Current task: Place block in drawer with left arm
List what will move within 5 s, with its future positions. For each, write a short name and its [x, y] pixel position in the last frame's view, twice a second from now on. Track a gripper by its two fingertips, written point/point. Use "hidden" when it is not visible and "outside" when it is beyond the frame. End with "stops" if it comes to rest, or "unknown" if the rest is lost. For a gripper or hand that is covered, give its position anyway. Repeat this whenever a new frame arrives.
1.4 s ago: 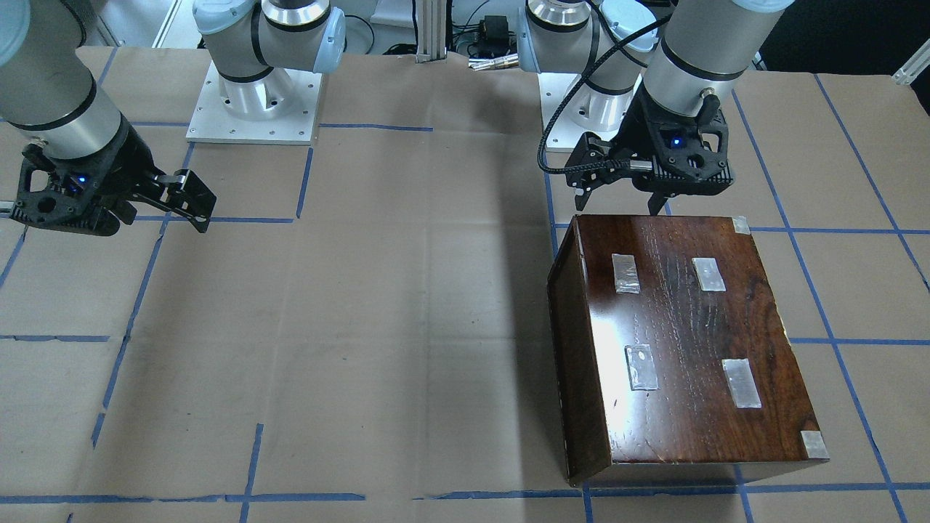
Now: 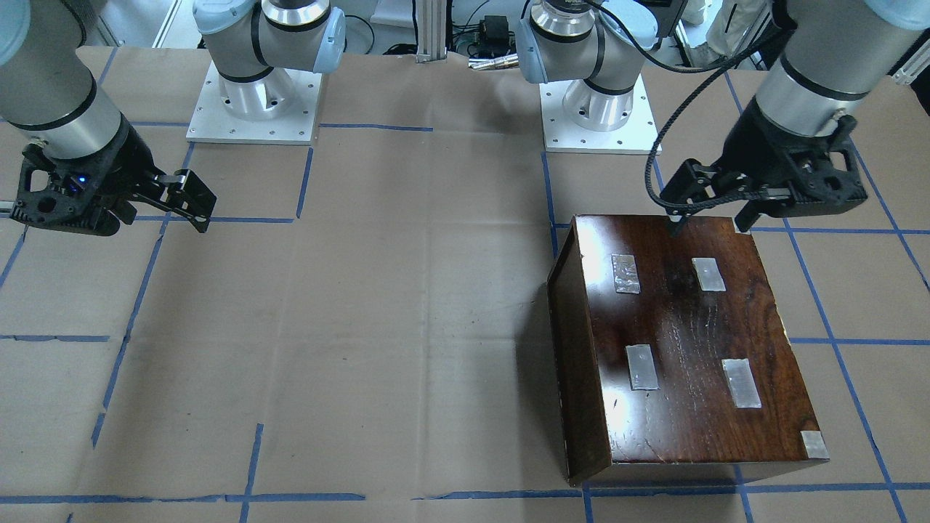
robot's left gripper: [729, 227]/[665, 230] [827, 264]/[771, 269] [893, 308]/[841, 309] [861, 308]/[811, 299] [834, 315]/[788, 306] [825, 329]/[781, 321] [818, 341]/[775, 333] [812, 350]/[769, 343] [826, 355]/[784, 348] [859, 347]/[819, 342] [888, 341]/[847, 337]

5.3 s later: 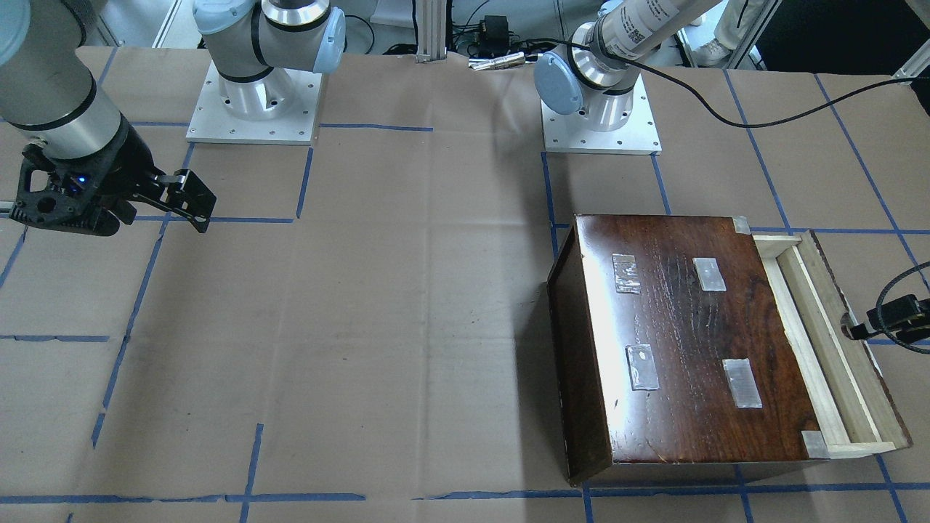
robot's left gripper: [895, 340]/[854, 336] outside/[885, 333] outside/[926, 347] outside outside outside outside outside outside outside outside

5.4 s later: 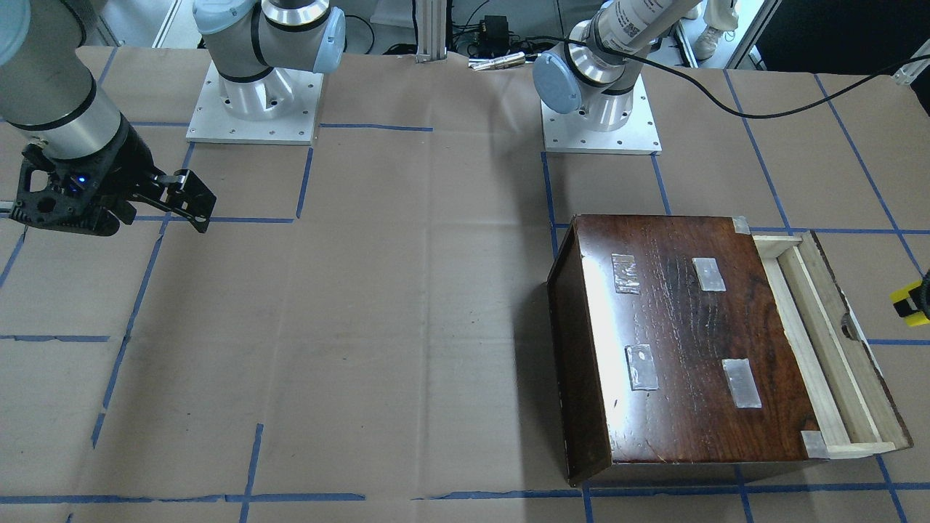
yellow block: [914, 304] [876, 293] [847, 292] [823, 298] [805, 306] [801, 321] stops
robot's left gripper: [928, 308]/[902, 312] [860, 289]/[831, 295] [824, 291]/[796, 298] [807, 297]/[779, 304] [802, 303]/[774, 309] [825, 306]/[781, 315] [846, 290]/[793, 301] [808, 247]/[753, 260] [718, 225]/[657, 236] [664, 212]/[599, 216] [656, 210]/[591, 209]

